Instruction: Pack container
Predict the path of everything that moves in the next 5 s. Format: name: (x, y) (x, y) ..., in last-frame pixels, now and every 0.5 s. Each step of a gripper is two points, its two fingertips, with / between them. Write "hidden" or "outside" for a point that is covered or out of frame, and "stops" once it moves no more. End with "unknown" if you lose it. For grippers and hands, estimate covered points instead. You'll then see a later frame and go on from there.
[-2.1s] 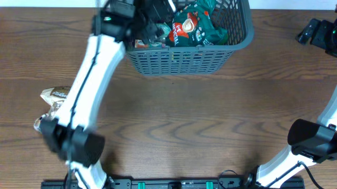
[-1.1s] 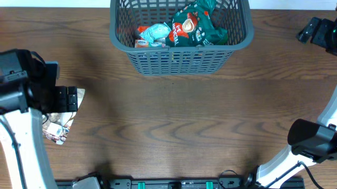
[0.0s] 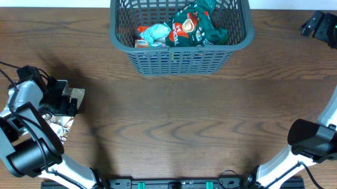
beige and brown snack pouch: (61, 114) (66, 116) (73, 76) (122, 33) (155, 27) (158, 32) (161, 37) stops
robot's left gripper: (53, 111)/(76, 113) (65, 116)/(70, 116) (68, 79)/(73, 78) (123, 4)/(128, 8) (153, 12)/(155, 18) (152, 22)/(157, 40) (142, 14)/(156, 38) (79, 22)/(113, 41) (78, 42)/(112, 60) (85, 86)/(116, 96) (81, 96)/(111, 101)
robot's right gripper: (307, 29)/outside (307, 29)/outside (307, 29)/outside (307, 30)/outside (306, 31)/(336, 44) (305, 33)/(336, 46) (310, 18)/outside (279, 14)/(314, 18) (287, 49)/(326, 58) (248, 90)/(279, 93) (234, 115)/(261, 116)

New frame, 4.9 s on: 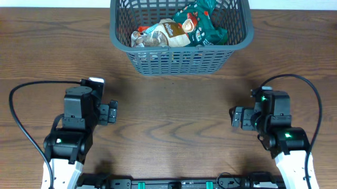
robot's right gripper: (235, 112)/(262, 114) (233, 117)/(259, 119) (233, 117)/(259, 119) (233, 117)/(260, 118) (244, 111)/(274, 113) (240, 103)/(270, 101) (228, 109)/(257, 103) (231, 108)/(259, 103) stops

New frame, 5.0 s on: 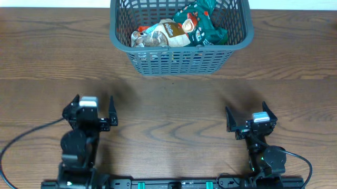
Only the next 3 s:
robot's left gripper: (80, 95)/(111, 96) (80, 100)/(111, 100) (93, 103)/(122, 109) stops

